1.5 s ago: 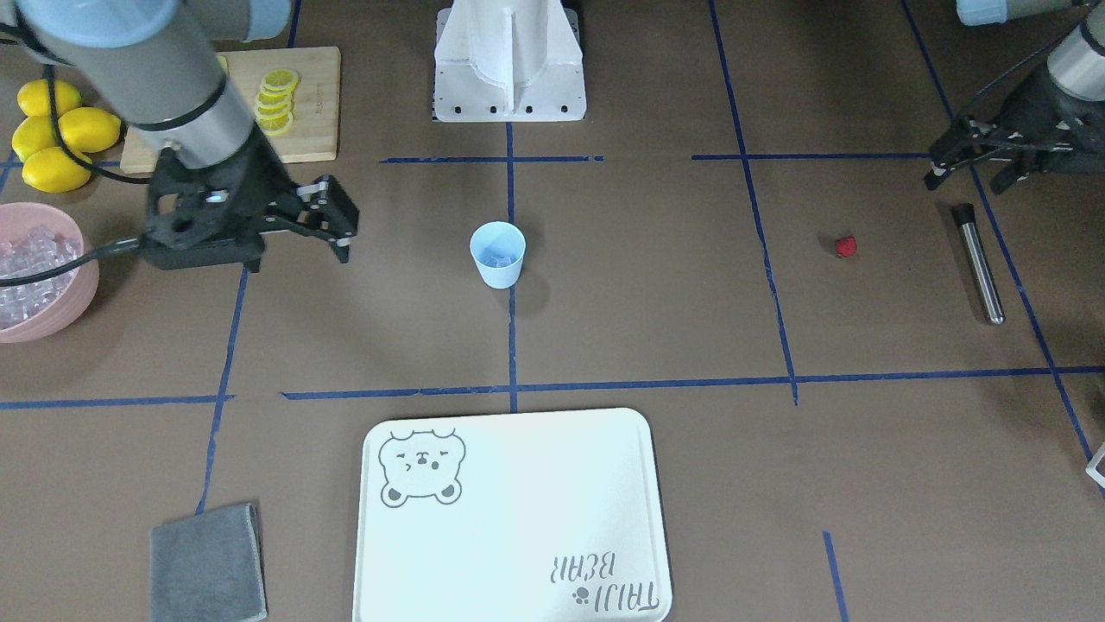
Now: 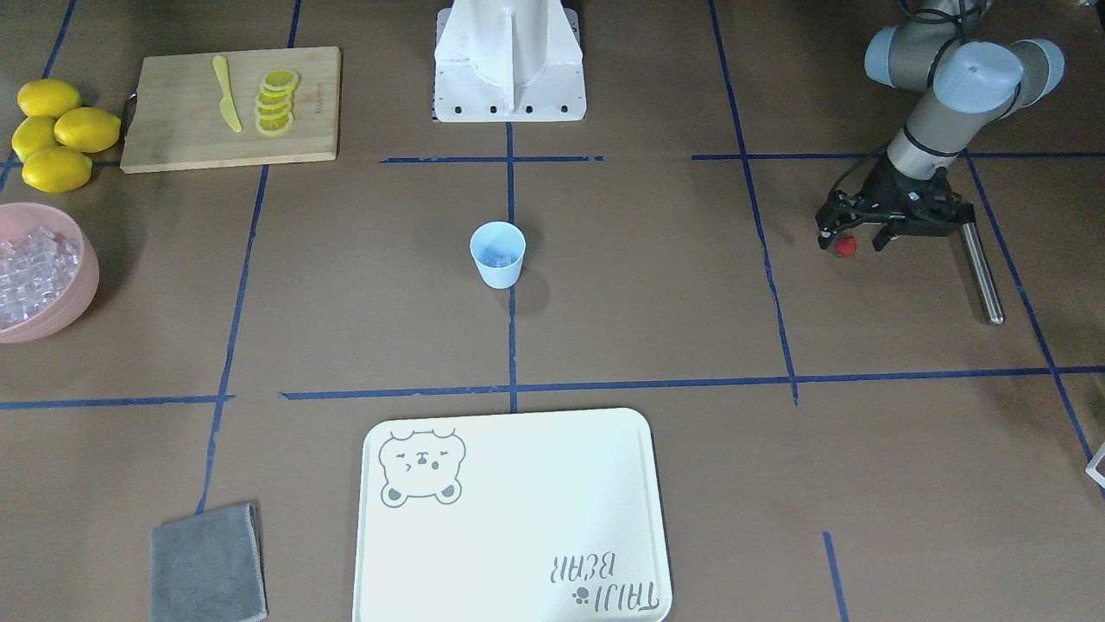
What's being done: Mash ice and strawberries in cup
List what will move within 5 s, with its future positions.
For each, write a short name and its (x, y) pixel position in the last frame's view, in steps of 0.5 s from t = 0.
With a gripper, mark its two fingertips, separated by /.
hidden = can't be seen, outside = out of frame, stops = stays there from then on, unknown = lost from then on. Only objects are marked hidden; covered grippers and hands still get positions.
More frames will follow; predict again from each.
red strawberry: (844, 247) (845, 247) (845, 247) (846, 247) (806, 234) (761, 219) (693, 211) (586, 215) (537, 220) (516, 226) (504, 234)
robot's left gripper: (872, 250)/(822, 248) (869, 250)/(825, 248) (867, 250)/(825, 248) (857, 251)/(832, 251) (854, 247)/(837, 247) (820, 215)/(801, 216) (696, 209)/(675, 211) (580, 223)/(559, 227) (534, 221)/(514, 225) (513, 234)/(493, 237) (510, 234)/(490, 237)

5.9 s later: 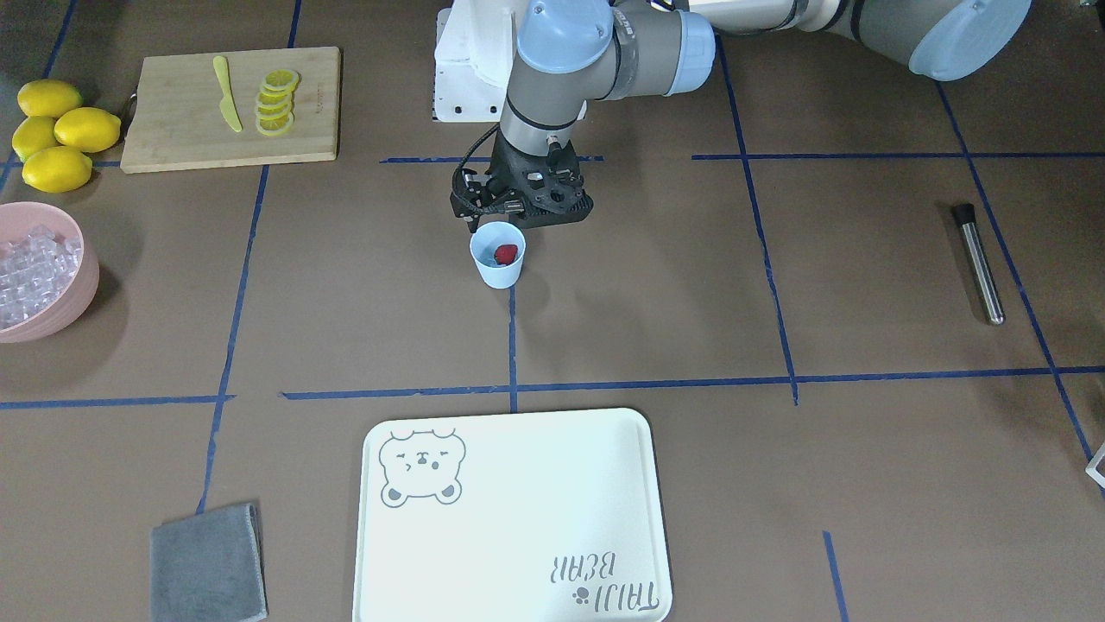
robot's left gripper: (532, 223)/(471, 231) (581, 231)/(520, 239) (728, 208)/(662, 209) (886, 214)/(816, 211) (1031, 219)/(961, 216) (1059, 252)/(997, 250) (1047, 281)/(993, 284) (1023, 288)/(969, 293) (1018, 287)/(966, 291) (1010, 286)/(959, 289) (993, 288)/(965, 289)

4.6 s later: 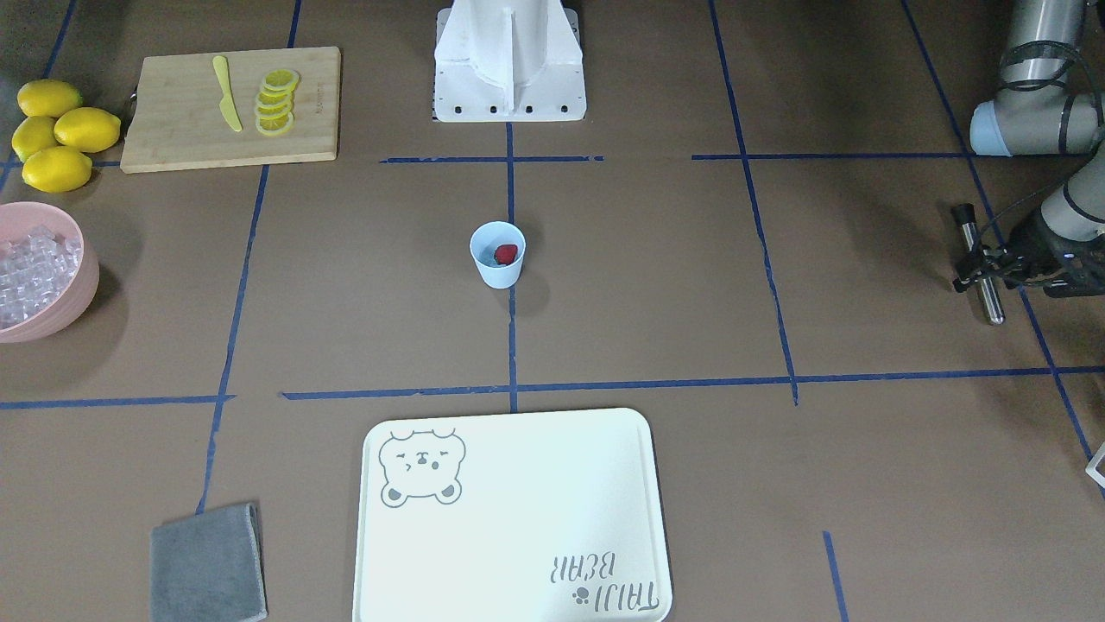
steel muddler with black tip: (977, 263) (976, 258) (982, 260) (989, 262) (901, 278) (798, 247) (694, 202) (590, 157) (557, 177) (526, 200) (496, 223)
robot's left gripper: (1008, 286)/(958, 289) (988, 287)/(969, 287) (993, 272)/(976, 271) (1004, 290)/(981, 286) (889, 309)/(865, 300) (711, 286)/(687, 275) (639, 211)/(616, 196) (590, 177)/(567, 162) (551, 206)/(527, 193) (523, 223)/(501, 211) (497, 236)/(475, 225)

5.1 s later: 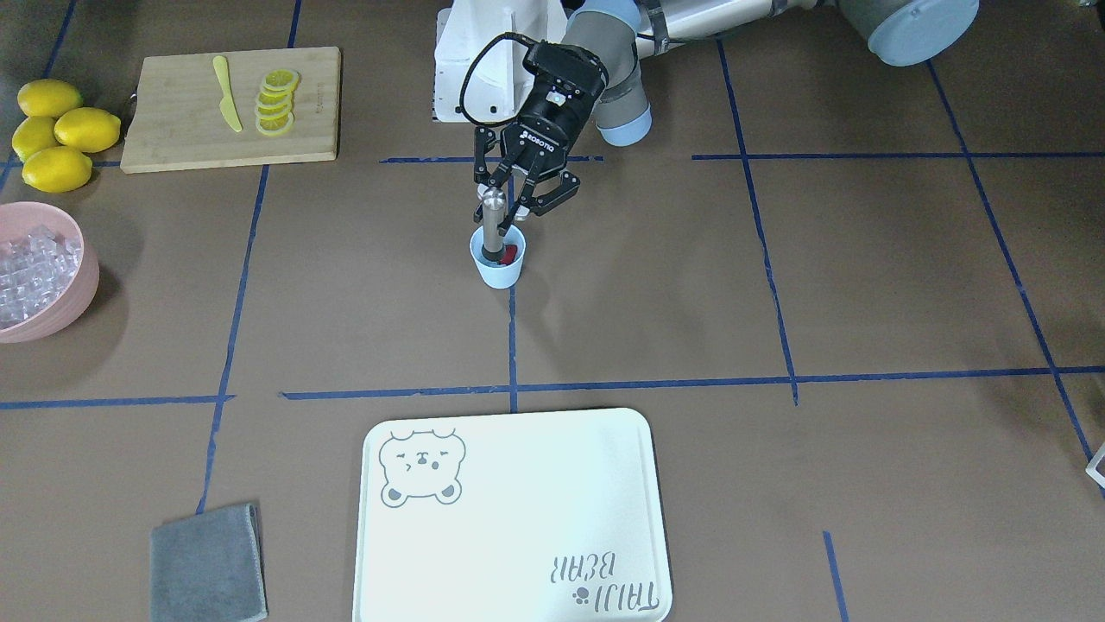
steel muddler with black tip: (492, 226) (490, 226) (488, 226) (488, 228) (492, 232) (495, 236) (496, 218) (492, 162) (565, 168) (676, 204) (787, 240)
robot's left gripper: (495, 237)/(474, 225) (489, 228)/(469, 217) (490, 229)/(469, 219) (491, 237)/(471, 227) (496, 245)/(476, 235) (500, 250)/(480, 240) (494, 236)/(473, 226) (488, 169)/(465, 154) (544, 182)/(520, 163) (693, 267)/(672, 250) (808, 299)/(790, 291)

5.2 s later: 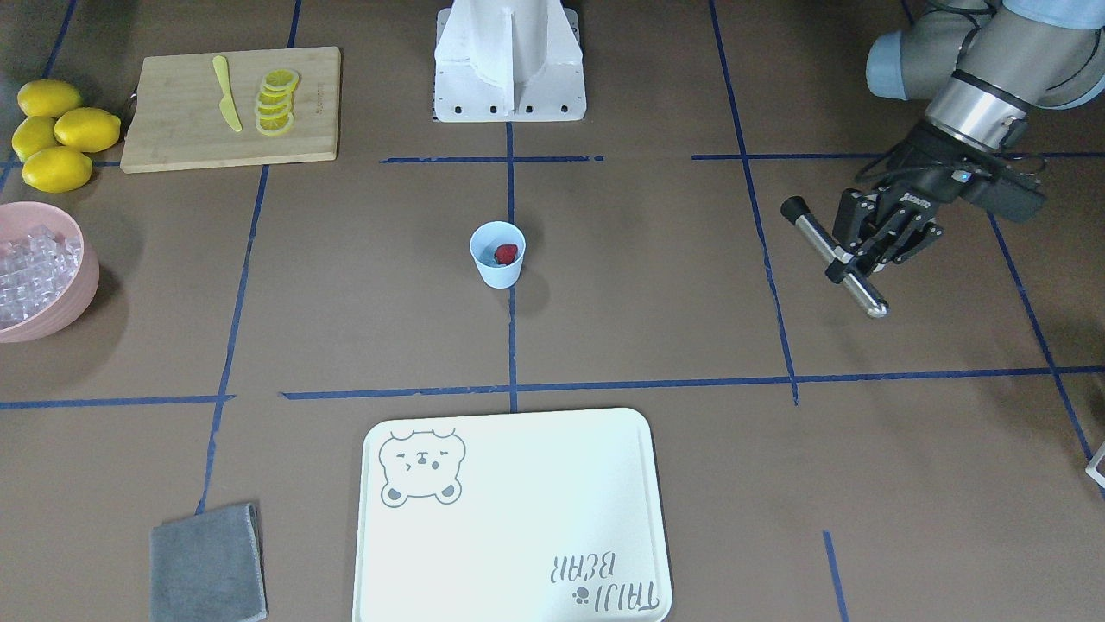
steel muddler with black tip: (834, 256) (909, 229) (953, 224) (976, 234) (998, 244) (1003, 247) (993, 257) stops
robot's left gripper: (845, 289)/(829, 284) (928, 253)/(914, 253) (977, 249)/(959, 248) (1002, 258)/(984, 257) (1011, 271)/(992, 271) (1015, 274)/(996, 274) (1041, 275)/(999, 276) (1053, 271)/(990, 272) (1096, 241)/(1028, 236) outside outside

